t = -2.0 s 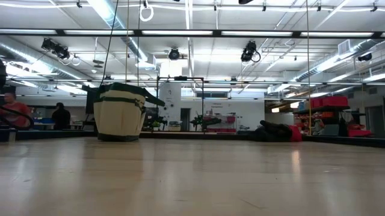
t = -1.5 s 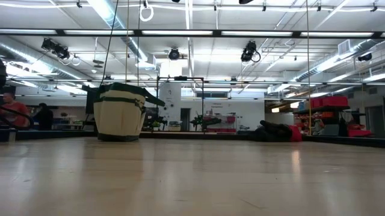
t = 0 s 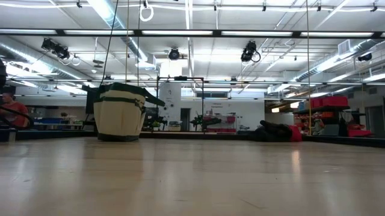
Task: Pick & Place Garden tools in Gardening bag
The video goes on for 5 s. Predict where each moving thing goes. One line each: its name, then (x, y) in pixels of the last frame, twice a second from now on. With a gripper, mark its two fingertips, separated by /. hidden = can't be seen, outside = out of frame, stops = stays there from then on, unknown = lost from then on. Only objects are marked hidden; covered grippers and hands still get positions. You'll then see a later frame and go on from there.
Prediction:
hand rake with wooden handle: hidden hidden (190, 1) (188, 2) hidden hidden hidden (142, 31) (146, 28) (151, 23) (149, 20)
robot's left gripper: outside outside outside outside outside outside (161, 10)/(160, 8) (147, 34)/(147, 32) (145, 38)/(145, 36) (157, 25)/(157, 23) (157, 25)/(157, 23)

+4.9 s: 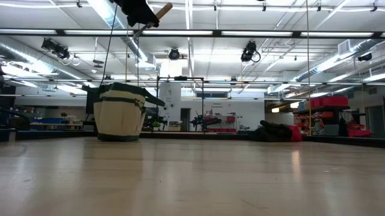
hand rake with wooden handle: (152, 22) (140, 15) (128, 9) (115, 3) (135, 24) (135, 58) (137, 65) (140, 74) hidden hidden hidden
robot's left gripper: (157, 25)/(158, 23) (151, 7)/(151, 3) outside outside (141, 26)/(141, 24) (141, 58)/(142, 56) (141, 67)/(142, 66) (142, 78)/(144, 77) (141, 79)/(144, 77) (135, 85)/(139, 84) (134, 85)/(142, 82)

